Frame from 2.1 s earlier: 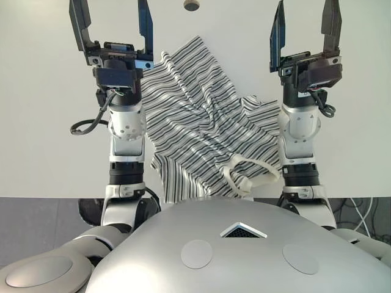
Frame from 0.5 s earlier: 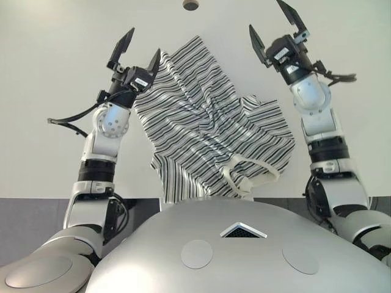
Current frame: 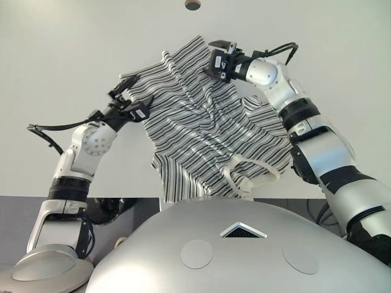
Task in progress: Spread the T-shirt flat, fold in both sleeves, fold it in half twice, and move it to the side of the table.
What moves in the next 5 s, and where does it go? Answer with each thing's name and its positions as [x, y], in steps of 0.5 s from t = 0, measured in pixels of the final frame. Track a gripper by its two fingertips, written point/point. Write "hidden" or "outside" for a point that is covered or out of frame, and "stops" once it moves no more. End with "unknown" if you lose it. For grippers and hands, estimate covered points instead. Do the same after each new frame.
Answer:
black and white striped T-shirt: [205, 127] [205, 109] [210, 105] [214, 101] [218, 99] [218, 101] stops
left gripper: [140, 76]/[154, 95] [137, 46]/[148, 68] [144, 71]/[153, 92] [152, 95]/[158, 115] [153, 109]/[160, 130] [129, 80]/[149, 108] [111, 63]/[141, 94] [119, 92]/[143, 111] [127, 121]/[144, 129] [134, 127]/[145, 132] [147, 131]/[152, 132]
right gripper: [203, 70]/[208, 43] [219, 54]/[225, 29] [233, 87]/[239, 62] [246, 120]/[252, 96] [259, 145]/[266, 122] [271, 143]/[281, 116] [285, 135]/[299, 107] [308, 106]/[332, 82] [332, 78]/[365, 58] [328, 81]/[360, 60] [322, 83]/[354, 62]

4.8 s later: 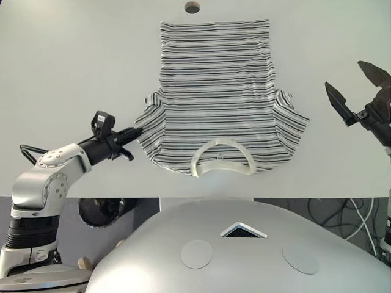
left gripper: [138, 128]/[144, 129] [161, 134]/[165, 136] [180, 136]/[182, 137] [185, 136]/[191, 148] [193, 113]/[202, 131] [130, 51]/[149, 63] [120, 44]/[140, 54] [126, 48]/[145, 58] [137, 54]/[155, 65] [145, 59]/[163, 70] [130, 84]/[145, 96]
right gripper: [325, 82]/[357, 62] [318, 84]/[349, 63] [313, 85]/[343, 66] [305, 91]/[334, 71] [311, 116]/[333, 102] [301, 123]/[317, 114] [296, 124]/[306, 119] [293, 120]/[298, 118] [275, 122]/[279, 119] [258, 128]/[264, 118] [296, 124]/[308, 108]

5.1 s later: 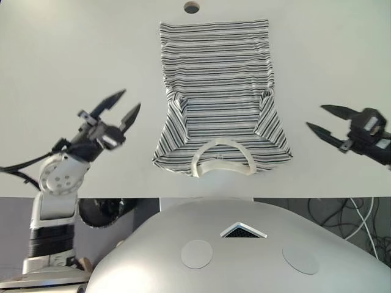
black and white striped T-shirt: [219, 100] [219, 100] [219, 100] [219, 100] [220, 100] [221, 100] [219, 103] [217, 110] [213, 110] [209, 99] [205, 88]
left gripper: [126, 90]/[141, 103] [152, 133]/[152, 148] [168, 150]/[160, 164] [169, 154]/[163, 161] [167, 156]/[164, 160] [167, 156]/[164, 160] [163, 149]/[159, 153] [151, 131]/[147, 136] [142, 108]/[141, 115] [138, 78]/[143, 90] [134, 47]/[144, 64]
right gripper: [306, 123]/[320, 106] [302, 153]/[310, 132] [293, 165]/[298, 143] [283, 162]/[285, 140] [286, 158]/[284, 138] [290, 156]/[287, 145] [293, 153]/[290, 148] [306, 150]/[302, 143] [307, 134]/[304, 126] [288, 100]/[289, 89] [270, 66]/[275, 52]

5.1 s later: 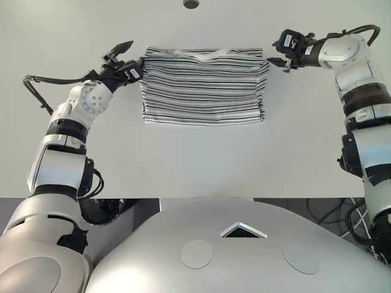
black and white striped T-shirt: [204, 86] [204, 86] [209, 84] [254, 101] [237, 106] [237, 106] [237, 106] [236, 106] [236, 106] [232, 109] [227, 114]
left gripper: [133, 41]/[144, 59] [87, 0]/[138, 0] [99, 0]/[155, 0] [133, 0]/[172, 13] [173, 94]/[180, 117] [194, 136]/[189, 155] [207, 139]/[200, 155] [207, 142]/[202, 153] [208, 145]/[204, 151] [202, 141]/[199, 146] [193, 132]/[189, 138]
right gripper: [266, 59]/[272, 45] [250, 31]/[258, 16] [248, 60]/[250, 47] [287, 115]/[288, 110] [274, 122]/[278, 108] [289, 129]/[296, 110] [289, 143]/[293, 125] [283, 148]/[281, 132] [276, 154]/[270, 138] [276, 151]/[269, 138] [280, 143]/[273, 133]

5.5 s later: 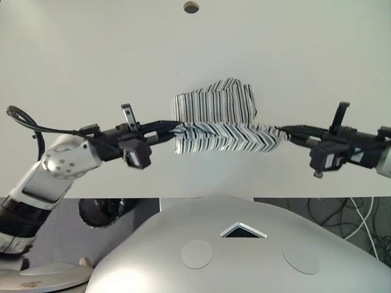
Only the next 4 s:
black and white striped T-shirt: [221, 119] [221, 109] [216, 102] [210, 90] [212, 80] [282, 76] [368, 75] [355, 66] [355, 66]
left gripper: [183, 123]/[180, 130] [180, 83]/[179, 91] [168, 73]/[174, 88] [152, 41]/[169, 53] [174, 32]/[192, 53] [164, 29]/[187, 51] [131, 18]/[160, 36] [97, 1]/[133, 8] [103, 4]/[138, 7]
right gripper: [283, 134]/[278, 128] [269, 88]/[265, 82] [255, 78]/[257, 63] [242, 63]/[249, 50] [208, 76]/[212, 61] [268, 83]/[273, 71] [360, 65]/[370, 52] [316, 12]/[338, 4] [276, 12]/[304, 8]

